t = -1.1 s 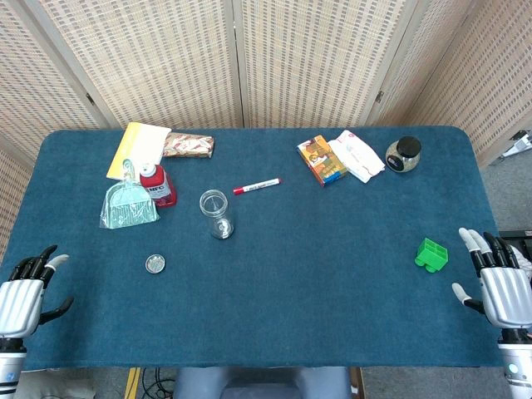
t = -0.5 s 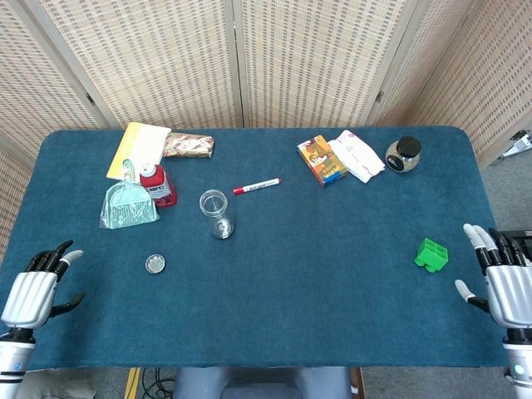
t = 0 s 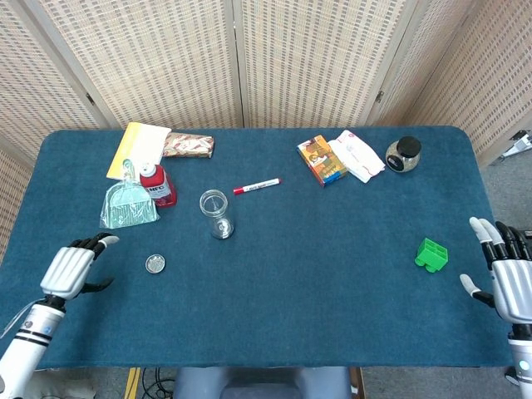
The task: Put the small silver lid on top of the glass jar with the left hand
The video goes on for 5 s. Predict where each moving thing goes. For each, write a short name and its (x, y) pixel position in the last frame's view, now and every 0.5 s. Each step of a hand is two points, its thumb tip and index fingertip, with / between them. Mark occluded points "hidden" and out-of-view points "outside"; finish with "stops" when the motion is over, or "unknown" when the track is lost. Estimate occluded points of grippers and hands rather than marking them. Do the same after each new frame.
small silver lid: (155, 263) (155, 263) (155, 263) (155, 263) (155, 263) (155, 263) (157, 260) (164, 238) (176, 221) (188, 208) (203, 204)
left robot hand: (112, 279)/(118, 239) (131, 274)/(136, 247) (143, 270)/(145, 253) (150, 268)/(150, 256) (155, 267)/(153, 260) (156, 266)/(154, 260) (158, 263)/(155, 256) (165, 239)/(161, 233) (176, 221)/(173, 216) (188, 208)/(185, 203) (205, 203)/(201, 198)
right robot hand: (462, 276)/(472, 219) (464, 277)/(474, 220) (468, 276)/(478, 219) (472, 275)/(483, 218) (475, 275)/(488, 218) (477, 277)/(491, 219) (477, 278)/(491, 219) (474, 279)/(486, 222) (474, 281)/(485, 224) (475, 284)/(487, 226) (475, 285)/(485, 228)

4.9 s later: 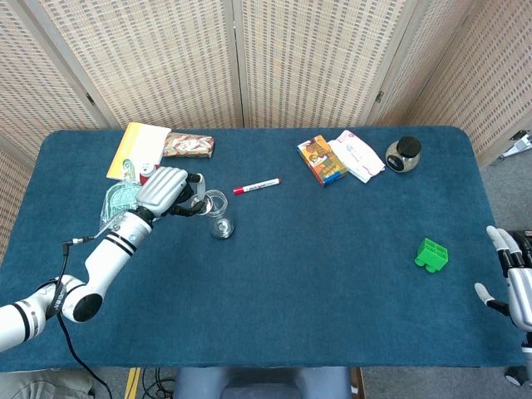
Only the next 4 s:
small silver lid: (201, 204) (211, 202) (212, 200) (212, 201) stops
left robot hand: (203, 204)/(199, 199) (213, 202)/(209, 197) (213, 198)/(211, 194) (212, 198)/(209, 194) (211, 196)/(210, 192) (207, 189)/(214, 182) (199, 185)/(209, 175) (169, 193)/(178, 182) (129, 216)/(136, 201)
right robot hand: (477, 284)/(489, 227) (465, 289)/(471, 233) (459, 294)/(463, 238) (462, 293)/(466, 237) (462, 293)/(467, 237) (462, 292)/(467, 236) (463, 289)/(469, 233) (471, 279)/(482, 220) (476, 276)/(488, 219)

